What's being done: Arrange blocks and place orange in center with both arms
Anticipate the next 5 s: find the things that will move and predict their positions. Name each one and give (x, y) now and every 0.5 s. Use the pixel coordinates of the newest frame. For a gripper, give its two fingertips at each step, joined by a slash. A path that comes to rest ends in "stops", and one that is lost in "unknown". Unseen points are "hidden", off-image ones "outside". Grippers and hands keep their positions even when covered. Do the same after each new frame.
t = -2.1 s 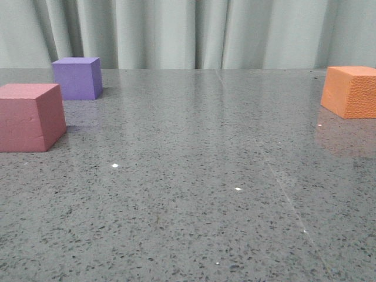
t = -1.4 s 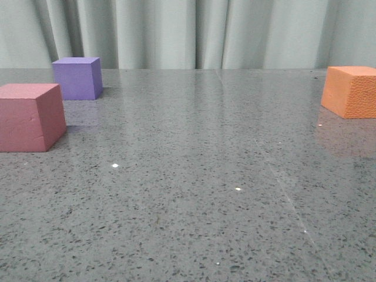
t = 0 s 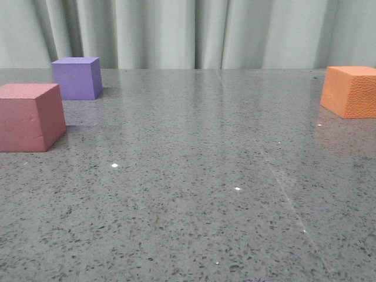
orange foam block: (354, 92) (354, 92) (354, 92) (354, 92) (354, 92) (355, 90) (305, 71) (222, 41) (196, 77) (186, 93) (186, 93)
right gripper: outside outside outside (343, 50)/(375, 50) (336, 83)/(375, 83) (334, 101)/(375, 100) (282, 81)/(328, 76) (194, 51)/(248, 39) (169, 88)/(219, 84) (156, 106)/(210, 105) (159, 70)/(214, 69)

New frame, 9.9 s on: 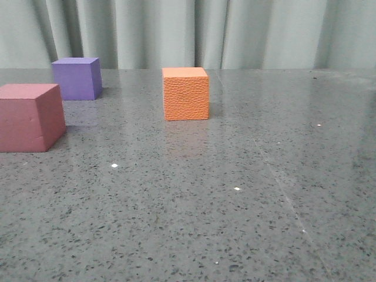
left gripper: outside outside outside outside outside outside outside outside (166, 16)/(231, 13) (157, 53)/(221, 52) (153, 92)/(213, 93)

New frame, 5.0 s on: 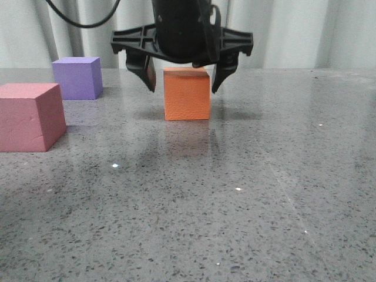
orange foam block: (186, 93) (185, 90) (134, 0) (61, 40) (53, 80) (57, 91) stops
left gripper: (153, 92)/(213, 93) (163, 92)/(207, 95) outside (37, 38)/(87, 44) (27, 81)/(77, 85) (28, 94)/(85, 97) (15, 58)/(79, 60) (0, 1)/(56, 4) outside outside outside

